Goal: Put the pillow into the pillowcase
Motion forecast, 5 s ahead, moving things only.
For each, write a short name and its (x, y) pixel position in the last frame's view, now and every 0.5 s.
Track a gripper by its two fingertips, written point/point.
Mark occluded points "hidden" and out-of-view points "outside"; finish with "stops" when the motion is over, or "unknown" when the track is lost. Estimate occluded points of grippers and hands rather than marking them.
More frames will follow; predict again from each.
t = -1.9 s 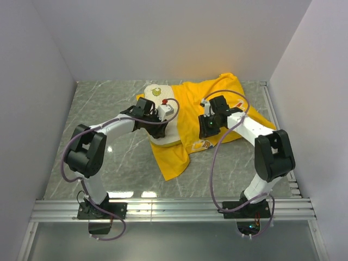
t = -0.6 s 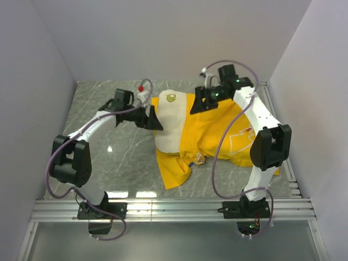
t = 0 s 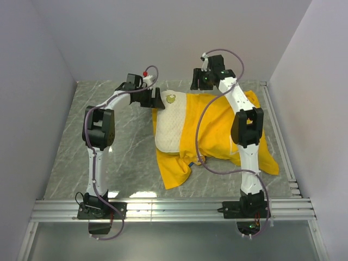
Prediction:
white pillow: (197, 125) (197, 125) (201, 128) (205, 131) (209, 134) (209, 132) (209, 128) (209, 121) (206, 121) (204, 121) (201, 125)
yellow Pikachu pillowcase: (212, 133) (212, 132) (215, 134) (219, 136) (222, 137) (220, 136) (219, 134) (218, 130) (211, 128) (203, 126) (206, 127)
robot's left gripper: (155, 107)/(165, 108) (156, 104)/(167, 105) (157, 102)/(167, 103) (172, 110)/(173, 110) (149, 113)/(154, 112) (132, 120)/(140, 118) (145, 139)/(151, 133) (167, 137)/(173, 129) (167, 126)/(167, 126) (141, 111)/(141, 111) (142, 112)/(142, 111)
robot's right gripper: (190, 89)/(199, 89) (184, 91)/(189, 92) (190, 95)/(190, 95) (170, 94)/(170, 94) (157, 118)/(171, 114) (167, 137)/(179, 128) (173, 103)/(173, 103) (177, 96)/(177, 96) (186, 112)/(187, 112) (182, 105)/(183, 105) (187, 126)/(198, 112)

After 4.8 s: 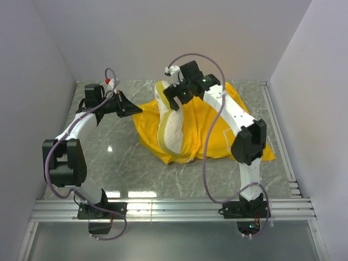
white pillow: (199, 122) (204, 129) (209, 135) (212, 137) (209, 136) (203, 132) (202, 133) (198, 135) (196, 136) (199, 135) (202, 132)
yellow Pikachu pillowcase: (203, 126) (210, 129) (216, 131) (218, 131) (217, 129) (214, 128) (213, 129) (210, 133) (208, 136) (210, 134) (212, 131)
robot's left gripper: (142, 111)/(142, 111) (128, 112)/(134, 108) (143, 126)/(150, 120) (170, 139)/(176, 132) (165, 138)/(170, 132) (160, 142)/(168, 136) (166, 135)/(168, 133) (171, 123)/(171, 123) (146, 126)/(150, 121) (151, 152)/(156, 151) (167, 149)/(167, 149)
robot's right gripper: (172, 108)/(184, 98) (195, 134)/(206, 121) (176, 118)/(182, 111) (195, 143)/(203, 137) (196, 135)/(196, 135) (184, 129)/(185, 128) (180, 131)/(180, 131) (149, 127)/(149, 127) (168, 129)/(173, 127) (190, 151)/(194, 147) (183, 175)/(186, 165)

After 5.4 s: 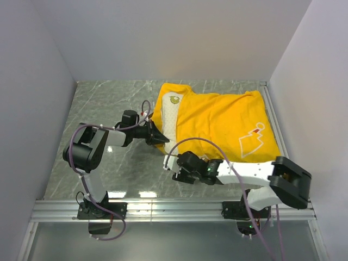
white pillow: (206, 125) (206, 125) (197, 142) (201, 147) (201, 147) (201, 146) (201, 145) (180, 117) (177, 129) (178, 130) (180, 129)
yellow Pikachu pillowcase: (215, 124) (215, 124) (209, 143) (211, 150) (211, 150) (211, 150) (212, 150) (198, 116) (188, 119) stops
robot's left gripper: (169, 141)/(169, 141) (168, 141)/(168, 141) (167, 139)/(167, 139) (144, 138)/(149, 134) (153, 146)/(156, 166) (166, 159)/(166, 162) (184, 136)/(184, 136) (146, 88)/(146, 88) (138, 118)/(141, 116) (122, 138)/(128, 128) (150, 153)/(155, 146)
robot's right gripper: (184, 175)/(187, 163) (181, 161)/(181, 161) (153, 157)/(153, 157) (169, 150)/(175, 140) (203, 154)/(210, 148) (201, 147)/(208, 141) (239, 103)/(251, 99) (266, 68)/(284, 64) (217, 102)/(227, 98) (181, 141)/(191, 130) (183, 141)/(183, 141)

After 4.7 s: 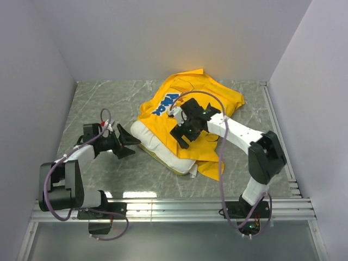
white pillow: (178, 130) (182, 128) (184, 130) (186, 131) (186, 132) (186, 132) (186, 131) (186, 130) (189, 127) stops
yellow Pikachu pillowcase: (189, 120) (190, 116) (197, 128) (198, 130) (198, 129) (197, 127) (196, 127) (195, 128) (196, 128) (196, 128) (193, 128)
robot's left gripper: (135, 152)/(140, 141) (156, 142)/(157, 142) (159, 131)/(159, 131) (120, 122)/(124, 115) (161, 145)/(165, 158) (175, 176)/(165, 190) (155, 183)/(155, 183) (125, 174)/(125, 174) (107, 152)/(111, 162) (137, 122)/(147, 130) (125, 121)/(126, 121)
robot's right gripper: (182, 147)/(192, 135) (169, 137)/(169, 137) (143, 144)/(143, 144) (168, 120)/(176, 117) (202, 144)/(212, 139) (203, 140)/(212, 137) (203, 140)/(213, 137) (204, 139)/(213, 136) (212, 130)/(223, 123) (227, 148)/(238, 137) (225, 146)/(236, 136)

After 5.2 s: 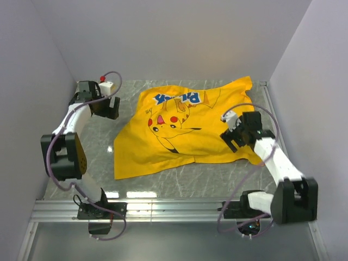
white pillow: (188, 126) (188, 126) (187, 121) (183, 126) (191, 135) (198, 131) (198, 133) (198, 135) stops
yellow Pikachu pillowcase: (190, 127) (190, 127) (190, 122) (197, 122) (196, 133) (193, 137) (193, 137) (193, 138) (194, 141) stops
robot's left gripper: (103, 111)/(119, 115) (149, 143)/(156, 159) (144, 152)/(144, 152) (119, 97)/(119, 97) (140, 106)/(141, 108) (115, 103)/(127, 105) (131, 123)/(136, 124) (137, 122)/(141, 121) (108, 101)/(116, 98) (95, 105)/(111, 101) (95, 117)/(111, 112)
robot's right gripper: (230, 145)/(242, 134) (234, 162)/(240, 146) (238, 138)/(238, 138) (256, 102)/(256, 102) (244, 97)/(248, 94) (205, 108)/(212, 101) (178, 142)/(182, 137) (178, 147)/(182, 142) (181, 150)/(188, 142) (152, 133)/(166, 123) (155, 141)/(169, 132)

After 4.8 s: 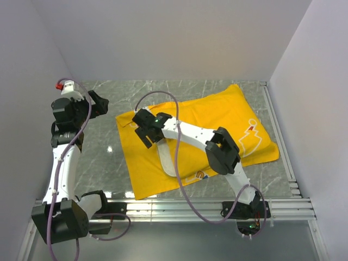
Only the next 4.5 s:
yellow Pikachu pillowcase: (194, 141) (196, 140) (199, 140) (199, 139) (200, 138) (200, 137) (199, 139) stops
robot's left gripper: (90, 105)/(107, 100) (98, 122)/(114, 118) (120, 138)/(130, 134) (151, 140)/(158, 137) (152, 143)/(162, 138) (155, 135)/(159, 133) (142, 138)/(142, 138) (141, 141)/(141, 141) (144, 143)/(154, 142) (148, 138)/(150, 138)
robot's right gripper: (152, 143)/(166, 132) (162, 140)/(167, 136) (164, 134)/(164, 134) (158, 129)/(159, 129) (155, 126)/(156, 126) (158, 124)/(158, 124) (162, 127)/(162, 128) (160, 136)/(161, 136) stops

